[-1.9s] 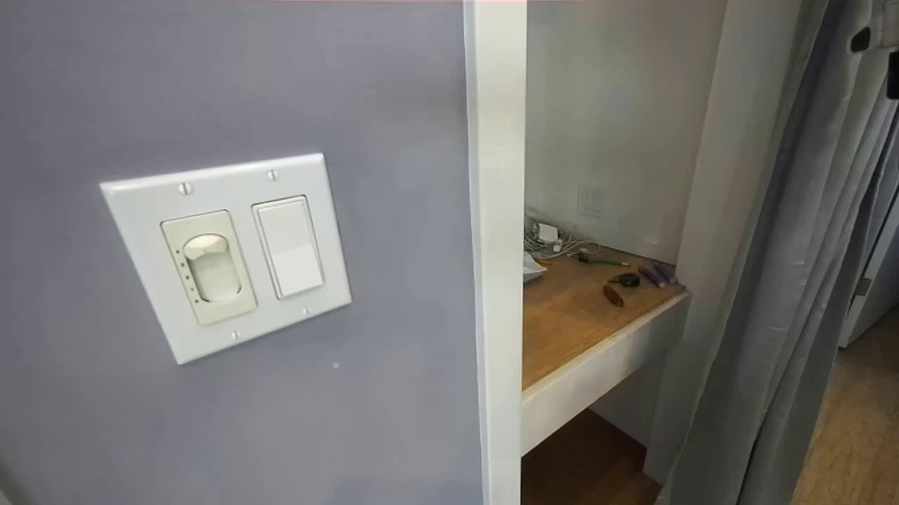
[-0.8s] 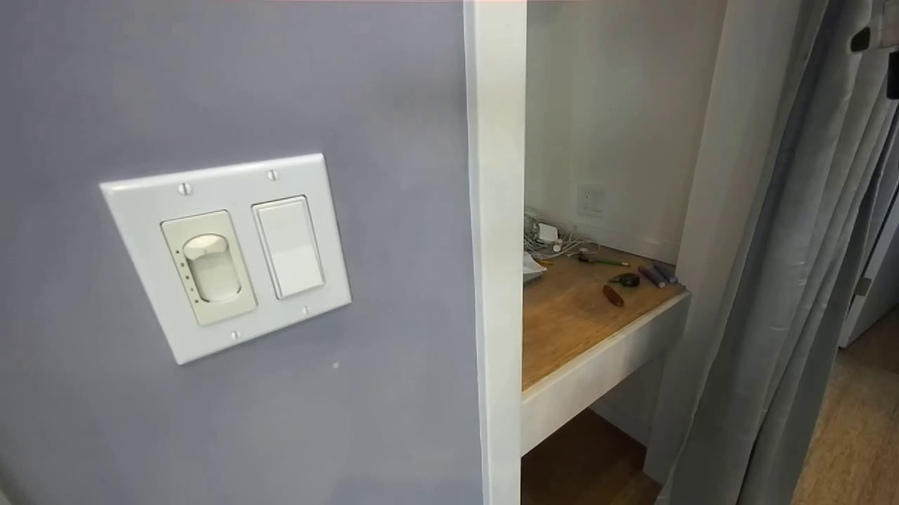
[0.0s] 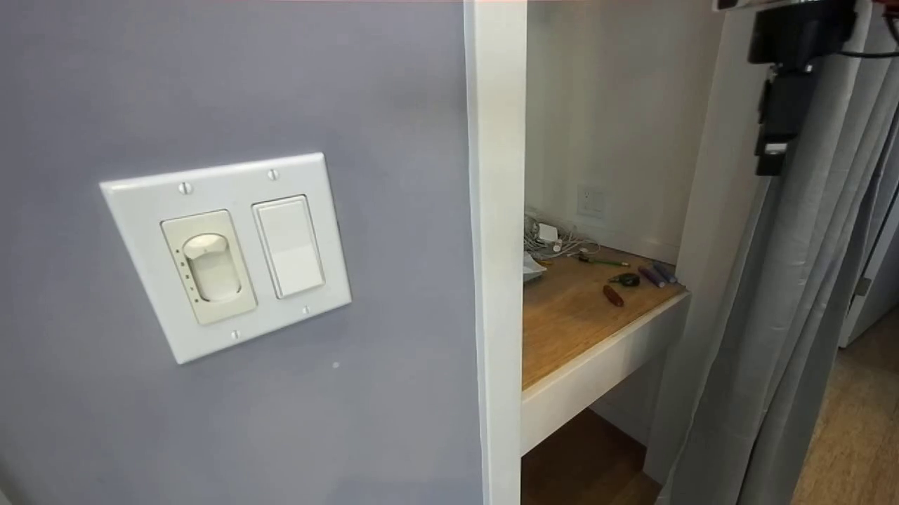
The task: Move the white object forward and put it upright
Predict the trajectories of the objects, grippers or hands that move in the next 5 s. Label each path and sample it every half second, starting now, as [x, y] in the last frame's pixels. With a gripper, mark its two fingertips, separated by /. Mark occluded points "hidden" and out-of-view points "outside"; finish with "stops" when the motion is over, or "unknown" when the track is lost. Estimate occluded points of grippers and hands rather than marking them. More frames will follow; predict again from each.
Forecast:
gripper: [768, 154]/[769, 173] [617, 146]/[615, 162] [547, 186]/[543, 198] [512, 206]/[508, 220] [509, 207]/[505, 221] [491, 214]/[486, 228] [472, 238]/[466, 253] [467, 253]/[459, 268] [461, 270]/[453, 287] [460, 271]/[451, 287] [451, 278]/[441, 294]

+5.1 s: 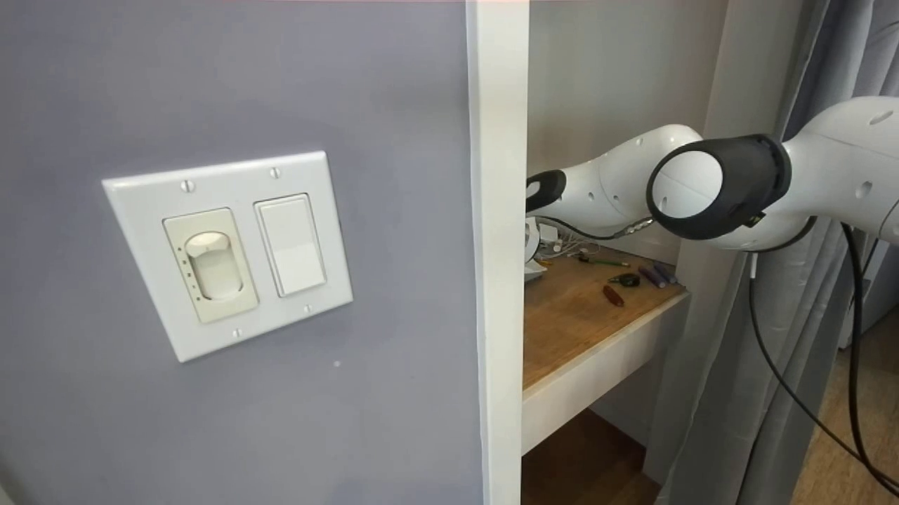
gripper: [450, 279]/[439, 295] [455, 282]/[444, 298] [450, 292]/[446, 300] [456, 292]/[452, 297] [463, 292]/[459, 296] [465, 291]/[460, 294] [477, 286]/[472, 289] [495, 294]/[491, 297] [503, 299]/[499, 303] [506, 309]/[502, 313] [507, 296]/[497, 307]

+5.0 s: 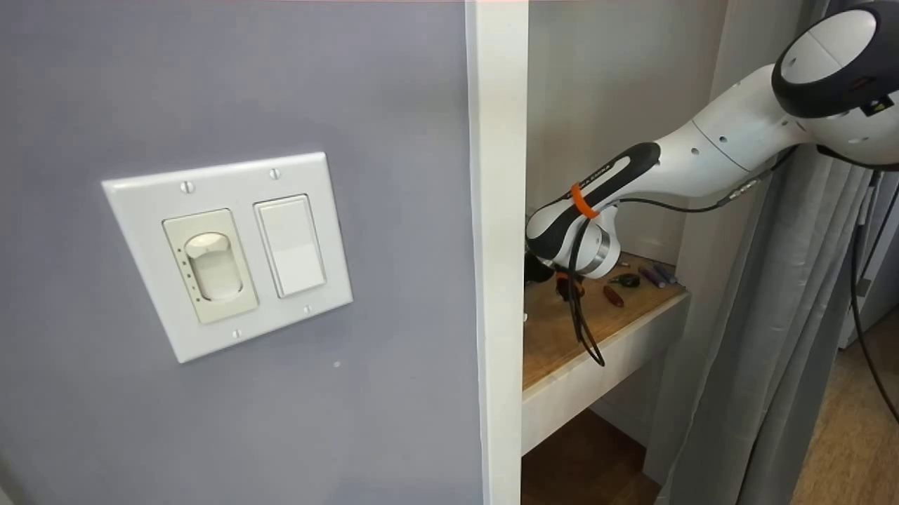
gripper: [507, 296]/[497, 307] [509, 269]/[499, 286] [507, 266]/[499, 286] [514, 275]/[505, 298] [513, 274]/[507, 297] [519, 281]/[513, 305] [513, 288]/[504, 312] [516, 293]/[506, 317] [510, 296]/[500, 319] [509, 308]/[500, 325] [505, 310]/[501, 316]

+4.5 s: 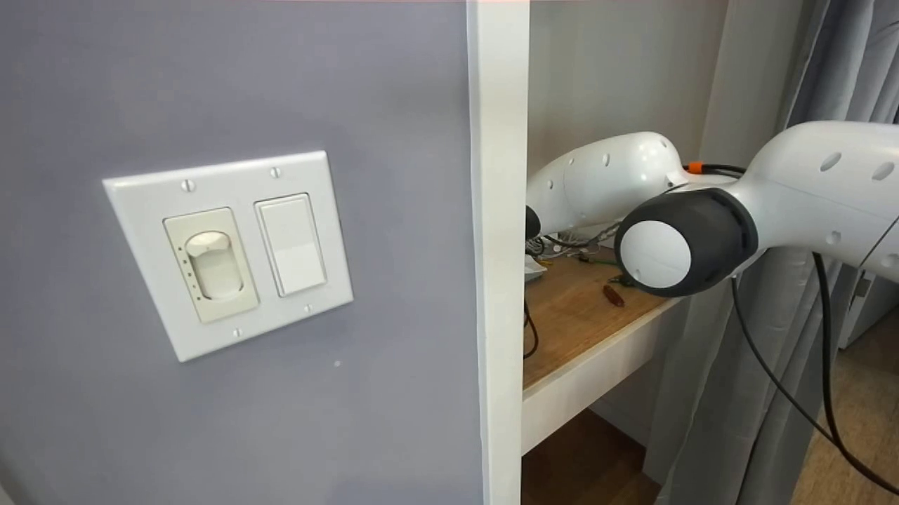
gripper: [509, 308]/[501, 325] [504, 310]/[501, 316] [495, 297]/[492, 303] [489, 287]/[486, 291] [476, 277]/[474, 281] [471, 276]/[469, 280] [480, 281]/[478, 285] [483, 281]/[482, 286] [462, 279]/[462, 283] [454, 286]/[454, 291] [454, 286]/[454, 291]

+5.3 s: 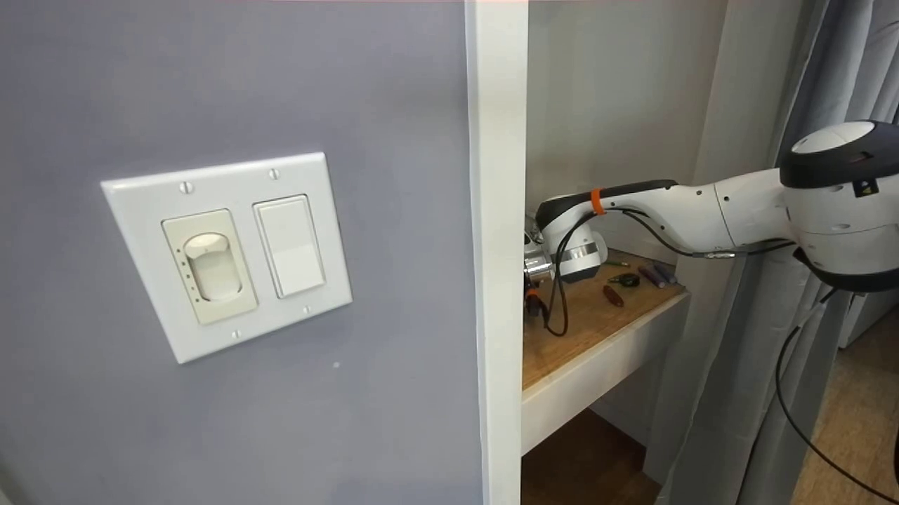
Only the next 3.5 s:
gripper: [455, 289]/[455, 294] [456, 297]/[455, 303] [454, 299]/[454, 304] [456, 298]/[456, 310] [467, 286]/[469, 304] [480, 268]/[487, 288] [502, 248]/[512, 268] [525, 252]/[535, 268]

